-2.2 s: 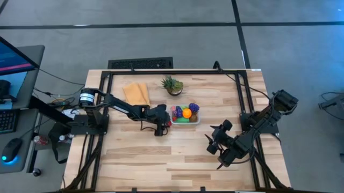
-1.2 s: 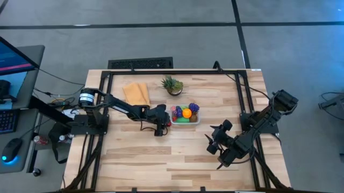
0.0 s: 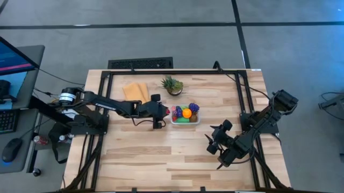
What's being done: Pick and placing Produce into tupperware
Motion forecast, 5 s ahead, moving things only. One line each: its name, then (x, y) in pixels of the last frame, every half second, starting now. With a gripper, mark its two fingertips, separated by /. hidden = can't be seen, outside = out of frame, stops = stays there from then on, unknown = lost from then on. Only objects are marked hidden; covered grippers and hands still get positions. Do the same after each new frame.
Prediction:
red toy strawberry: (167, 112) (171, 110) (176, 113) (180, 117) stops
robot's left gripper: (168, 108)/(168, 113) (172, 107)/(173, 112) (178, 109)/(178, 114) (182, 113)/(182, 119) (183, 117)/(182, 122) stops

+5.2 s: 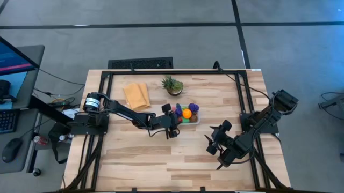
robot's left gripper: (180, 116)/(182, 121) (181, 115)/(182, 121) (181, 114)/(183, 120) (177, 115)/(178, 121) (166, 108)/(168, 112) (174, 115)/(176, 122) (164, 108)/(164, 115) (152, 108)/(152, 115) (146, 103)/(147, 110) (139, 102)/(139, 109) (139, 102)/(140, 108)
robot's right gripper: (205, 135)/(210, 127) (205, 135)/(210, 127) (205, 135)/(210, 127) (204, 134)/(208, 126) (204, 134)/(208, 126) (202, 135)/(205, 127) (200, 139)/(201, 129) (194, 140)/(192, 129) (193, 125)/(191, 114) (204, 118)/(203, 108) (208, 116)/(206, 107)

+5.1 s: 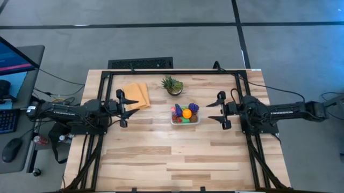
robot's left gripper: (139, 102)/(140, 108) (132, 101)/(133, 108) (132, 105)/(132, 112) (133, 108)/(134, 114) (134, 108)/(134, 115) (134, 108)/(134, 115) (134, 108)/(134, 115) (133, 109)/(133, 115) (134, 109)/(134, 116) stops
robot's right gripper: (208, 116)/(206, 107) (208, 117)/(206, 107) (208, 118)/(206, 108) (211, 118)/(209, 108) (220, 116)/(219, 106) (217, 116)/(217, 106) (213, 117)/(213, 108) (215, 115)/(215, 105) (216, 119)/(215, 110) stops

